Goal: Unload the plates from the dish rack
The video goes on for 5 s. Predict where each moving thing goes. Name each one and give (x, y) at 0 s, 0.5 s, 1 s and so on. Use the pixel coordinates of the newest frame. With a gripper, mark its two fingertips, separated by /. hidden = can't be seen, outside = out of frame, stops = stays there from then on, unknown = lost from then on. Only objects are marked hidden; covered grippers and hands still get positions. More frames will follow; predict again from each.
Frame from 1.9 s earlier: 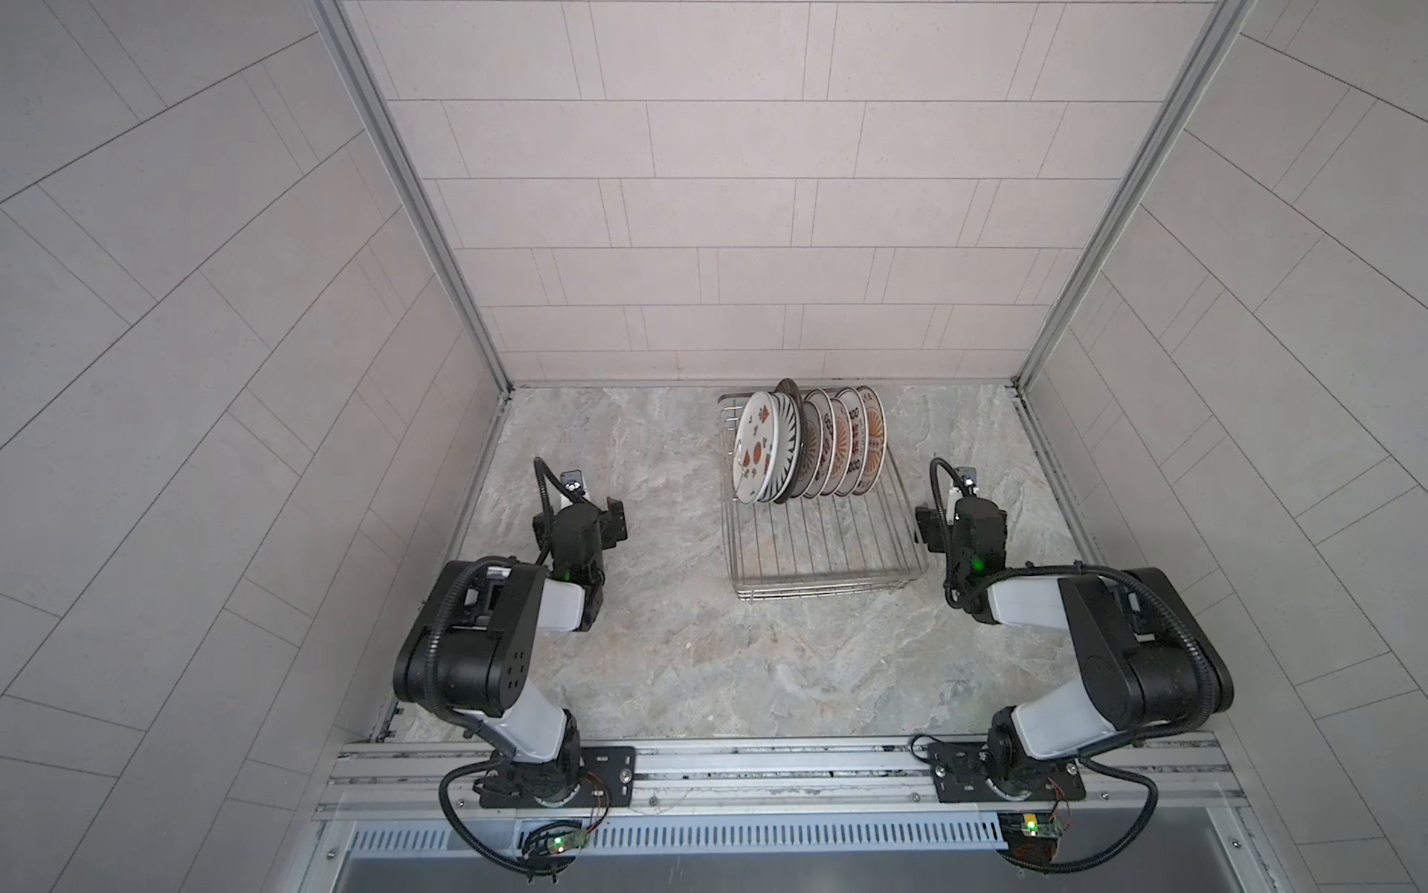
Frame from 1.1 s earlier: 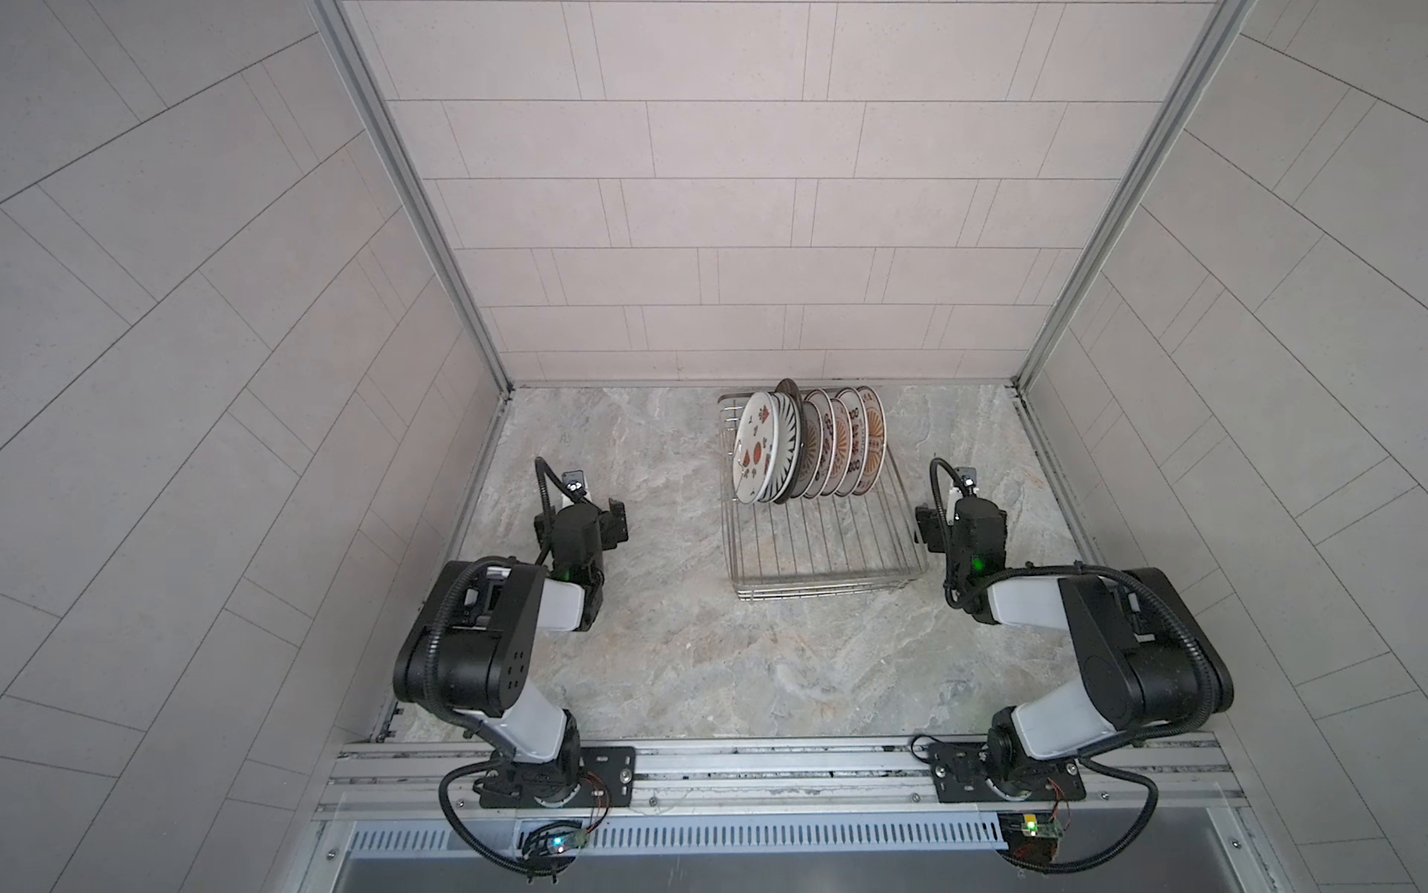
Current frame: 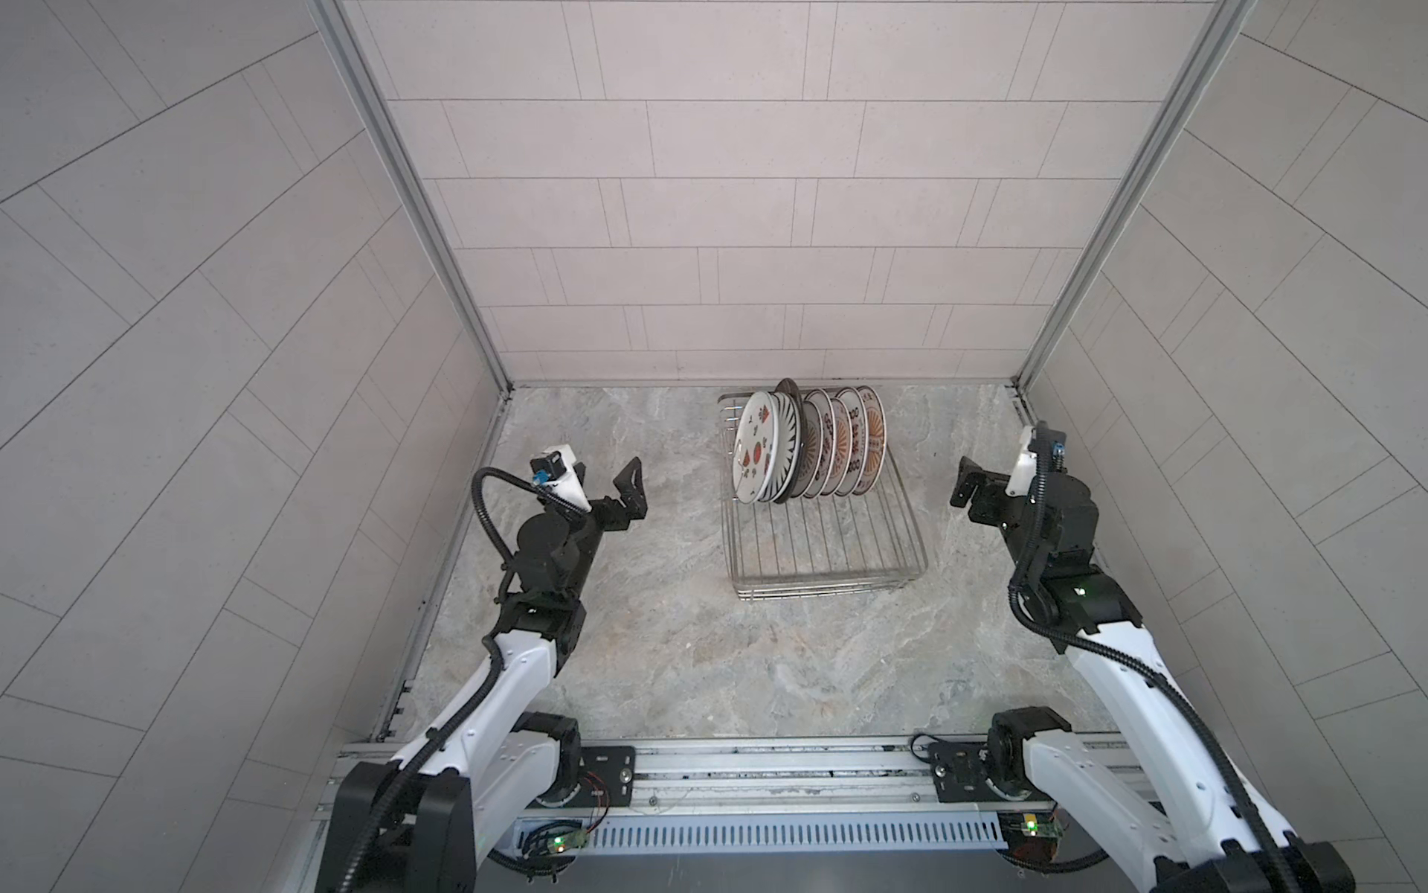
left gripper: (578, 462)/(638, 458) (598, 500)/(638, 496) (609, 511)/(645, 508) (679, 515)/(717, 519) (701, 510)/(743, 514) (714, 507)/(757, 512) (720, 505)/(762, 511) (727, 504)/(770, 511) (721, 500)/(765, 505) stops
right gripper: (964, 458)/(1026, 464) (954, 498)/(1009, 503) (916, 493)/(968, 498) (851, 456)/(890, 457) (808, 422)/(842, 426) (786, 412)/(817, 414) (777, 409)/(806, 411) (779, 409)/(808, 411) (779, 409)/(806, 411) (779, 410)/(803, 411) (780, 413)/(793, 413)

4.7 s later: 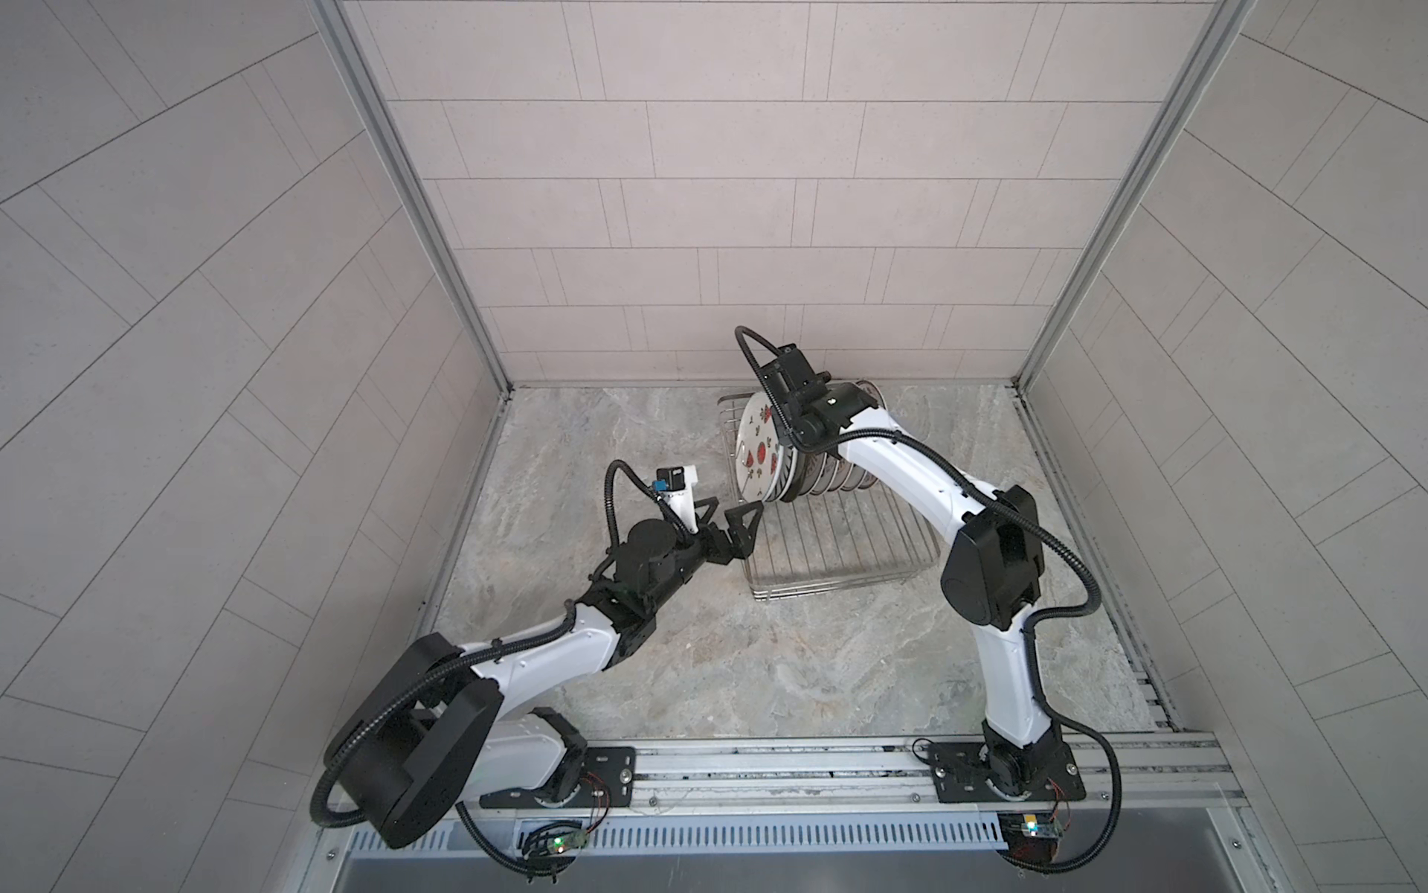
cream plate with dark rim: (792, 442) (792, 442) (806, 435) (820, 446) (835, 456) (850, 467) (813, 470) (788, 487) (774, 494) (762, 495) (737, 506)
left gripper: (718, 498)/(763, 502) (712, 496)/(759, 500) (710, 498)/(756, 502) (716, 501)/(762, 505) (723, 504)/(767, 508) (730, 507)/(772, 511) (750, 505)/(766, 513) (742, 506)/(747, 513) (729, 509)/(734, 516) (717, 508)/(721, 515) (691, 518)/(695, 525)
right gripper: (779, 411)/(801, 411) (781, 415)/(788, 415) (790, 409)/(797, 409) (825, 423)/(831, 425) (860, 437)/(865, 441) (895, 451)/(899, 458) (859, 455)/(864, 461) (827, 466)/(832, 473) (810, 470)/(816, 477) (798, 465)/(809, 477) (796, 461)/(814, 482)

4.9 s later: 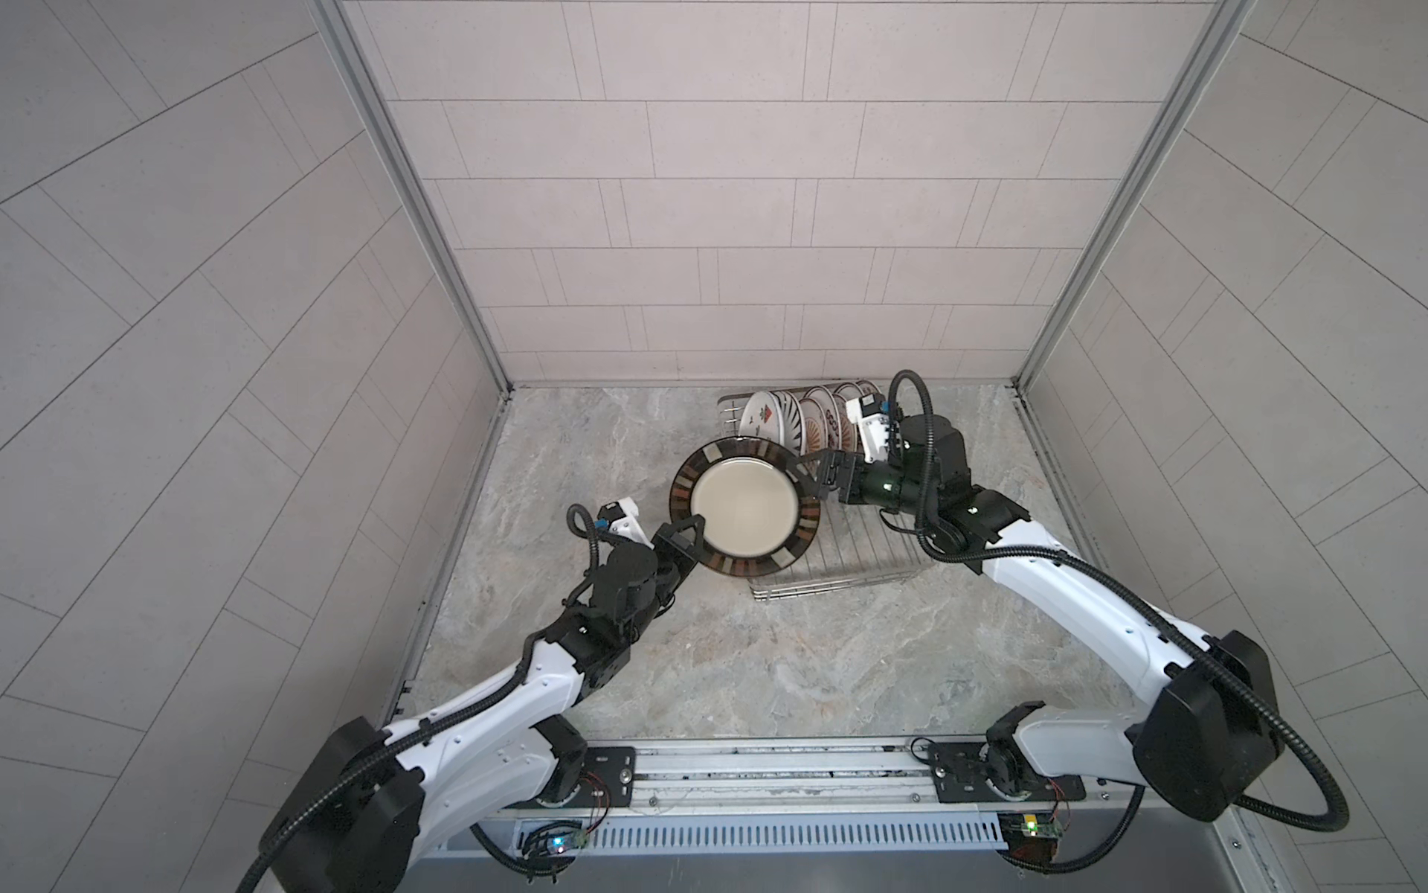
cream plate with dark rim: (745, 507) (703, 505) (649, 496) (616, 513) (600, 513) (589, 516) (596, 496) stops
left gripper: (698, 518)/(703, 525) (660, 520)/(665, 527) (614, 520)/(618, 527) (587, 536)/(591, 542) (576, 534)/(580, 540) (569, 534)/(573, 540) (574, 513)/(578, 520) (573, 508)/(577, 518) (566, 494)/(573, 525) (563, 488)/(579, 513) (609, 491)/(634, 507)
right gripper: (797, 460)/(814, 480) (792, 464)/(812, 489) (723, 513)/(750, 534) (692, 531)/(723, 560) (672, 542)/(701, 572) (667, 540)/(696, 572) (662, 530)/(688, 560) (662, 524)/(688, 553) (668, 518)/(694, 548) (697, 494)/(720, 531) (736, 472)/(750, 508)

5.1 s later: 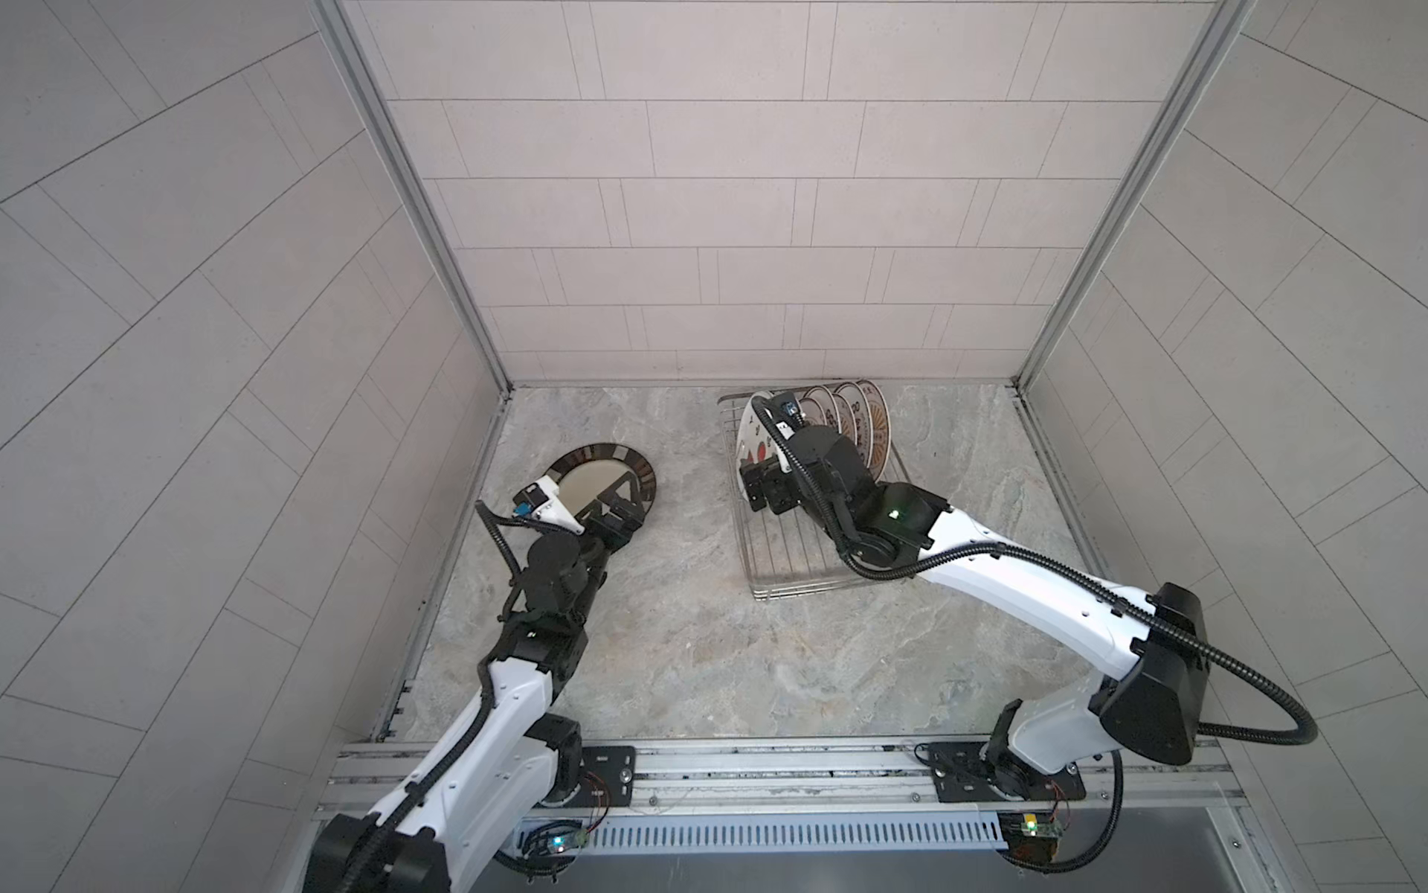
white watermelon-pattern plate: (759, 446) (759, 446) (759, 446) (759, 446) (759, 446) (759, 446) (758, 447) (759, 449) (765, 454) (771, 463) (776, 471)
left gripper: (616, 491)/(643, 507) (685, 493)/(727, 502) (707, 502)/(748, 516) (715, 505)/(756, 517) (705, 500)/(748, 511) (697, 500)/(742, 508) (682, 502)/(730, 507) (667, 505)/(716, 507) (670, 506)/(719, 509) (680, 510)/(727, 515) (689, 514)/(735, 522)
right gripper: (741, 469)/(754, 505) (768, 449)/(779, 484) (766, 430)/(779, 462) (755, 430)/(773, 455) (745, 432)/(769, 447) (740, 429)/(765, 441) (740, 431)/(757, 437) (745, 435)/(752, 435) (756, 438)/(762, 439) (775, 445)/(781, 448) (794, 452)/(799, 458)

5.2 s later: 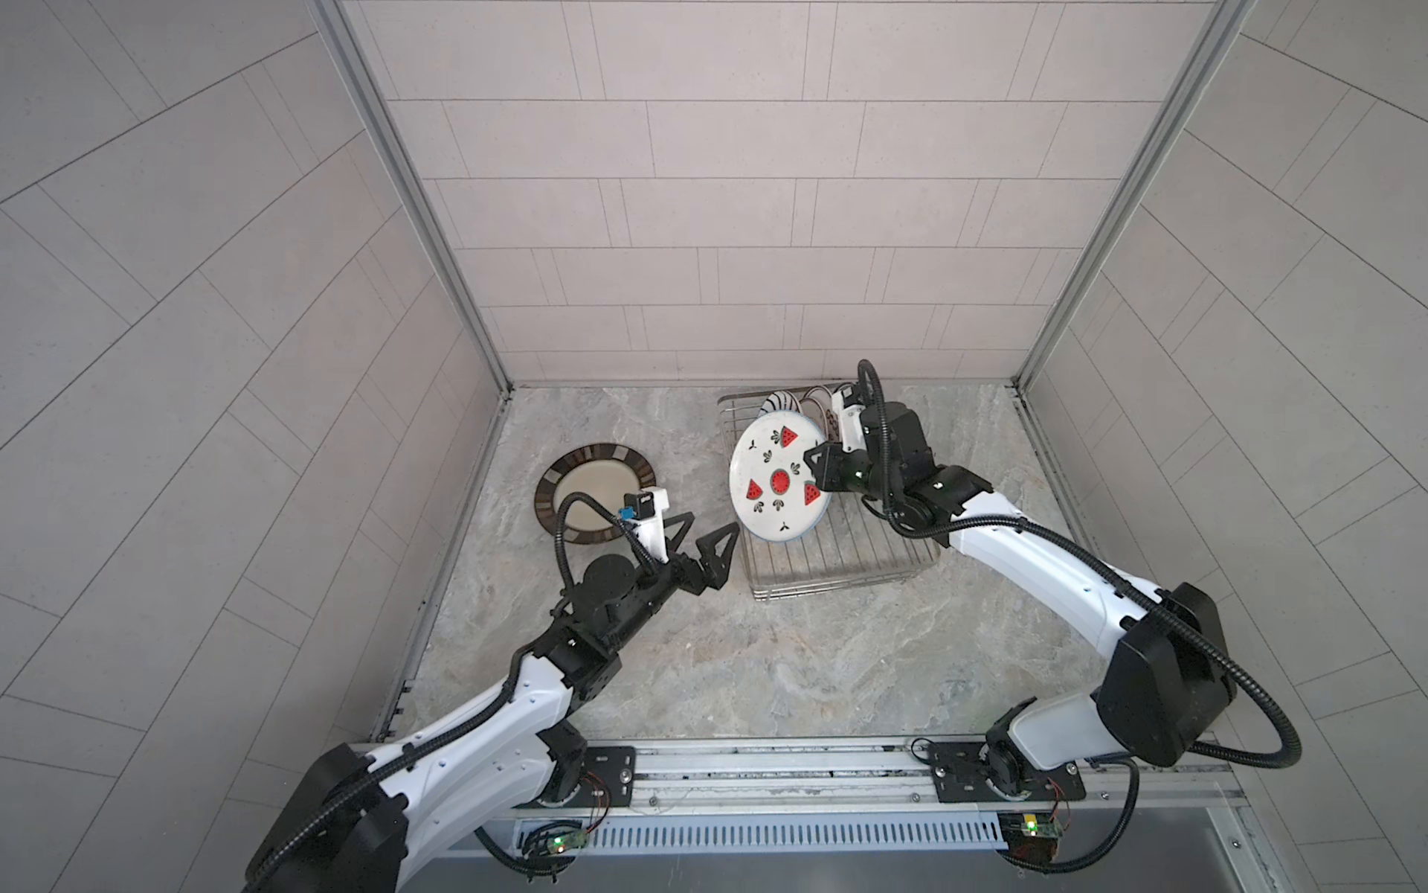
white watermelon-pattern plate: (779, 476) (774, 484) (766, 497) (763, 502) (759, 507) (759, 511) (763, 515) (749, 510) (719, 495) (684, 482) (642, 478)
left gripper: (694, 516)/(739, 525) (692, 529)/(728, 533) (716, 529)/(733, 533) (730, 521)/(736, 527) (732, 518)/(736, 525) (733, 520)/(737, 526) (734, 524)/(738, 529) (722, 519)/(726, 525) (693, 506)/(697, 513) (661, 498)/(665, 504) (624, 496)/(629, 502)
right gripper: (803, 455)/(808, 462) (802, 464)/(806, 471) (798, 474)/(802, 481) (795, 479)/(800, 486) (791, 483)/(796, 490) (787, 487)/(798, 496) (784, 491)/(803, 504) (802, 492)/(828, 516) (783, 511)/(811, 539) (748, 527)/(776, 559) (711, 535)/(740, 571)

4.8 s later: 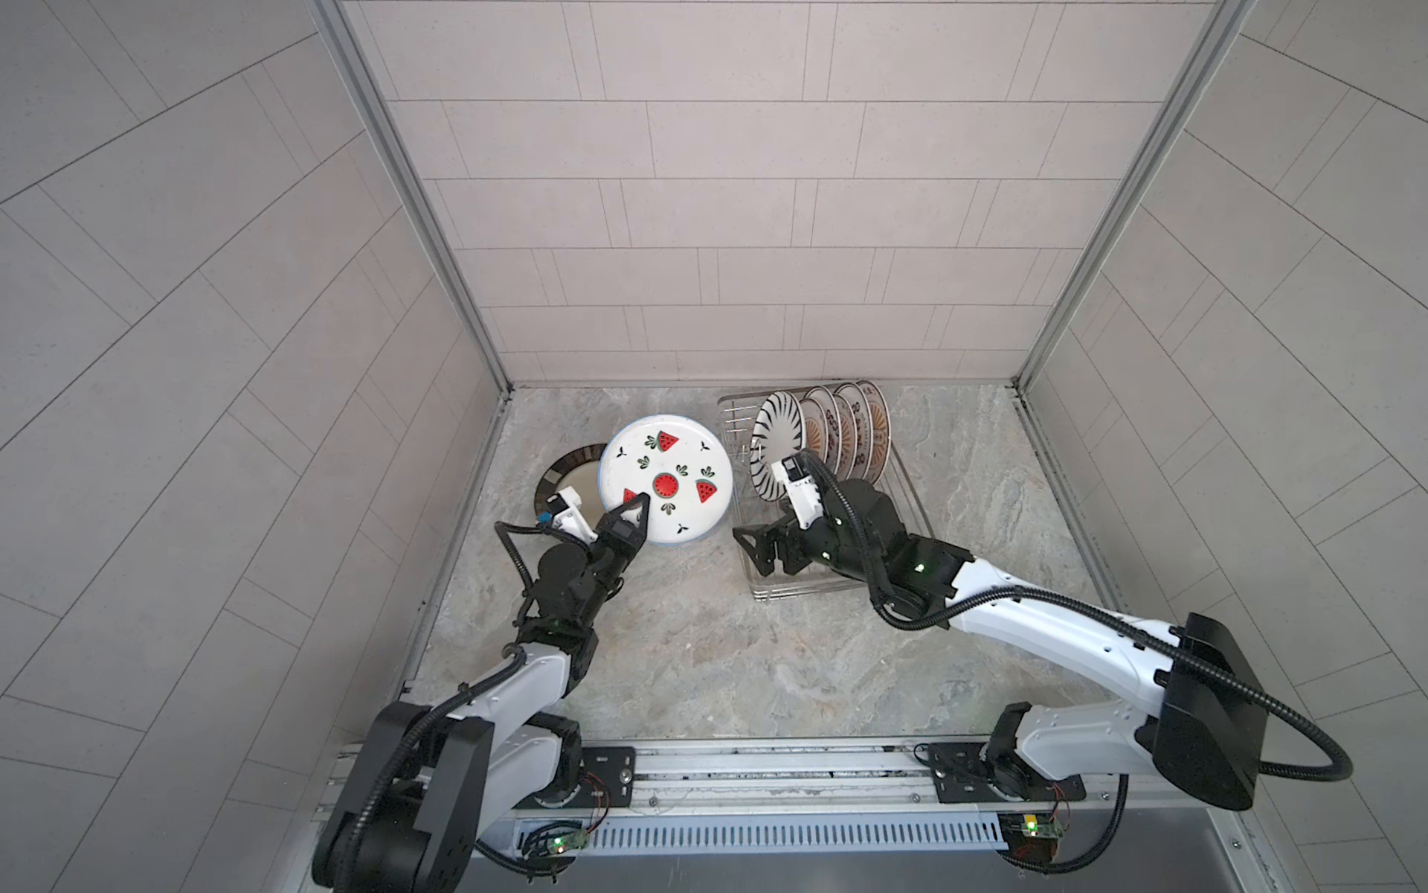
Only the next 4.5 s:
white watermelon-pattern plate: (665, 478) (620, 480) (603, 497) stops
left gripper: (645, 496)/(649, 502) (605, 498)/(609, 504) (590, 513)/(594, 520) (580, 524)/(585, 531) (580, 517)/(585, 526) (580, 509)/(585, 521) (572, 494)/(580, 524) stops
right gripper: (734, 531)/(761, 565) (688, 537)/(718, 574) (659, 531)/(681, 563) (636, 527)/(656, 563) (637, 527)/(657, 563) (638, 527)/(658, 563) (640, 527)/(660, 563) (642, 527)/(660, 561) (653, 527)/(671, 564) (659, 522)/(677, 561)

